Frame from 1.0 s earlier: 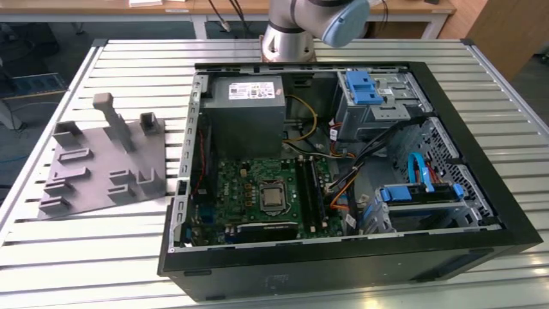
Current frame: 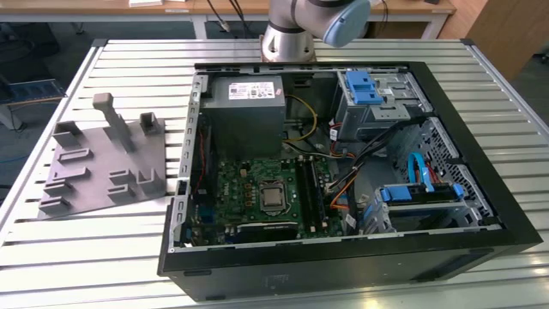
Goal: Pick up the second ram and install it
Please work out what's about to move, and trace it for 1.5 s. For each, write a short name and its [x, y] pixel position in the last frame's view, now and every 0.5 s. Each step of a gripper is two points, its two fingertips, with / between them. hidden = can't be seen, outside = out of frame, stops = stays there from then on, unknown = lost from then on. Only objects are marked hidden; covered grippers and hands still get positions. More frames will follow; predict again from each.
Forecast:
RAM stick: [12, 94] [13, 92] [21, 92] [41, 92]
gripper: [7, 99]/[6, 101] [6, 96]/[5, 99] [22, 96]/[21, 98] [42, 96]/[42, 98]

